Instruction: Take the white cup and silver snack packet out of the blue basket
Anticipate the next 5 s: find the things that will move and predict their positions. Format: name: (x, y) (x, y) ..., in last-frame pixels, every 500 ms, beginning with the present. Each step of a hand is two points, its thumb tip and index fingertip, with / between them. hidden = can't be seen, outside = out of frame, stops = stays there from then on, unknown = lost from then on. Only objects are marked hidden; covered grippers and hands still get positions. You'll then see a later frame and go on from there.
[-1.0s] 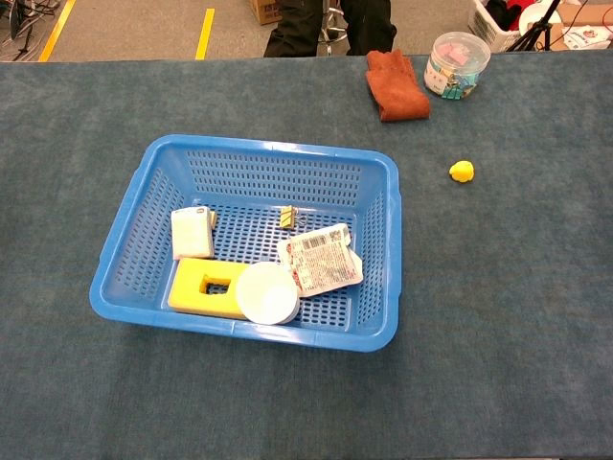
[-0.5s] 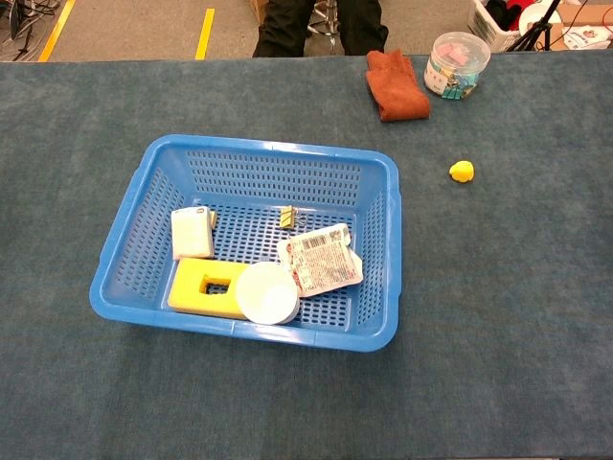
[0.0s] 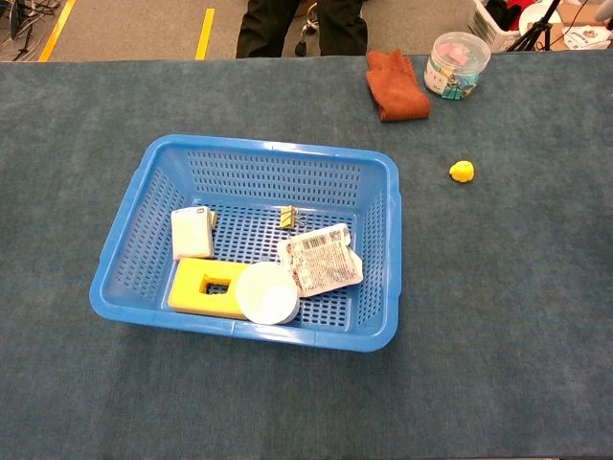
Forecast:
white paper cup: (267, 293) (267, 293) (267, 293) (267, 293) (267, 293) (270, 296) (309, 205) (422, 108) (423, 127) (405, 150) (405, 150)
five-fingered robot hand: outside (454, 154)/(404, 93) (367, 265)/(287, 218) (332, 291)/(237, 247) (308, 307)/(213, 271) (294, 313)/(243, 291) (323, 231)/(281, 195) (427, 131)/(397, 89) (433, 141)/(400, 92) (424, 151)/(371, 81) (397, 157)/(328, 80)

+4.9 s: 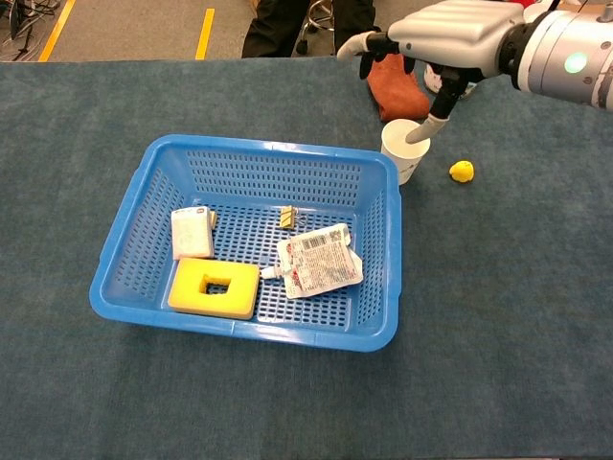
silver snack packet: (317, 262) (317, 262) (317, 262) (315, 266) (316, 276) (316, 275) (296, 269) (305, 214) (369, 130) (500, 134) (447, 203)
five-fingered robot hand: (408, 140)/(339, 57) (353, 223)/(285, 174) (347, 244)/(287, 212) (337, 261)/(290, 238) (318, 271)/(290, 255) (315, 268)/(292, 257) (303, 259)/(280, 248) (310, 199)/(295, 188) (371, 111)/(363, 97) (506, 114)/(500, 100) (504, 136)/(448, 68)

